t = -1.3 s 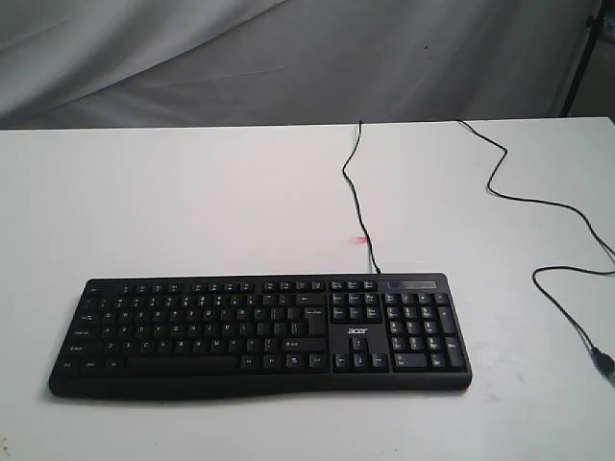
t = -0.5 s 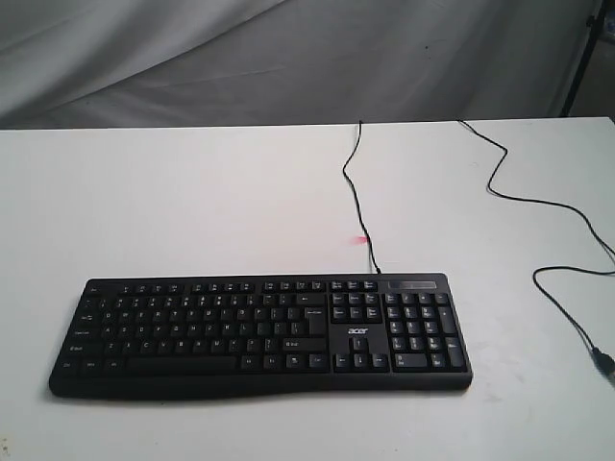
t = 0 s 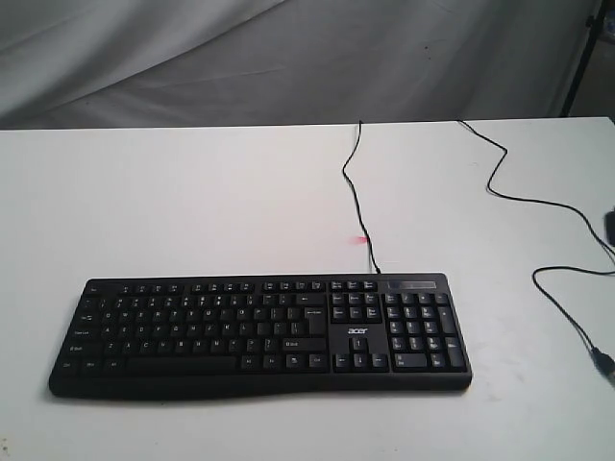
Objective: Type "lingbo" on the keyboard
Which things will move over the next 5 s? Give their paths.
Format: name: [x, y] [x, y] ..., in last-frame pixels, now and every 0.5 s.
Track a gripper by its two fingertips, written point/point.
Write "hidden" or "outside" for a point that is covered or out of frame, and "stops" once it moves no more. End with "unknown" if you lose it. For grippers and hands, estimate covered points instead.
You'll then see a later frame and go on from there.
black robot gripper: [605, 217]/[607, 227] [479, 242]/[481, 250] [353, 267]/[354, 274] [248, 292]/[248, 297] [232, 311]/[233, 316] [236, 320]/[237, 324] [240, 323]/[241, 328] [243, 327]/[244, 332] [243, 318]/[244, 322] [230, 303]/[231, 308] [222, 302]/[223, 307]

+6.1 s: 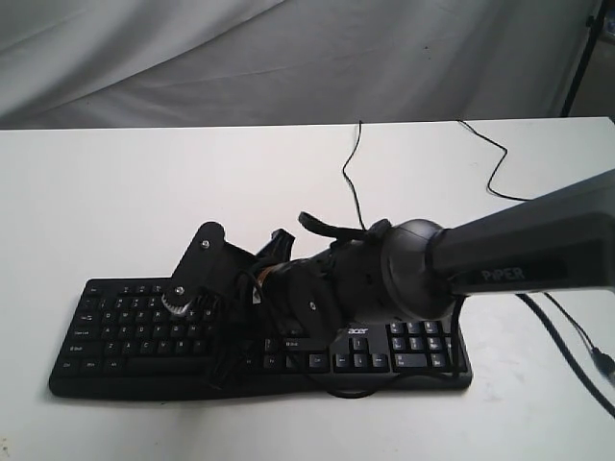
black robot gripper: [224, 314]/[225, 319] [200, 324]/[201, 328] [198, 338]/[199, 343] [197, 336]/[198, 341] [196, 339]/[197, 343] [182, 319]/[183, 324] [177, 325]/[178, 329] [175, 327]/[176, 332] [175, 327]/[176, 332] [178, 331]/[179, 336] [181, 335]/[182, 340]

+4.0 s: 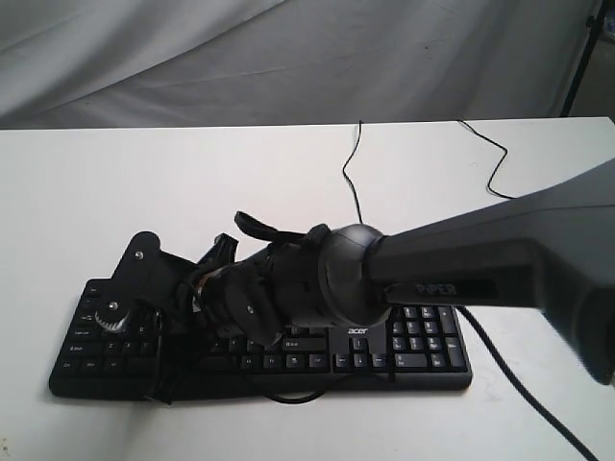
black robot gripper: [175, 327]/[176, 332] [178, 331]/[179, 336] [181, 335]/[182, 340] [182, 335]/[183, 339] [181, 328]/[182, 333] [181, 322]/[182, 327] [210, 313]/[211, 317] [239, 303]/[240, 308] [239, 304]/[240, 308] [240, 306]/[241, 311] [241, 312]/[242, 317]

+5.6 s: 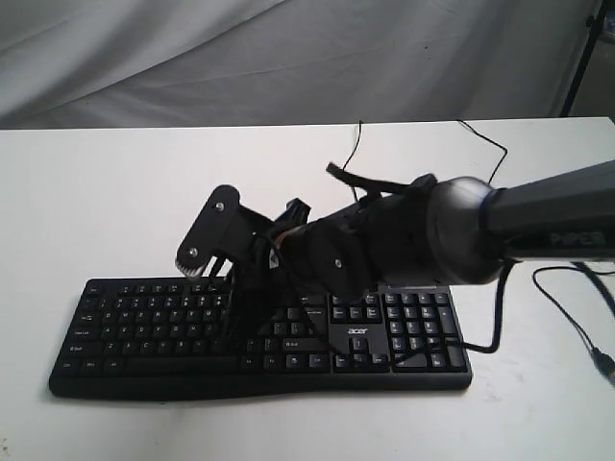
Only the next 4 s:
black robot gripper: [233, 280]/[234, 285] [234, 214]/[235, 221] [381, 217]/[375, 230] [412, 216]/[406, 230] outside outside outside outside outside

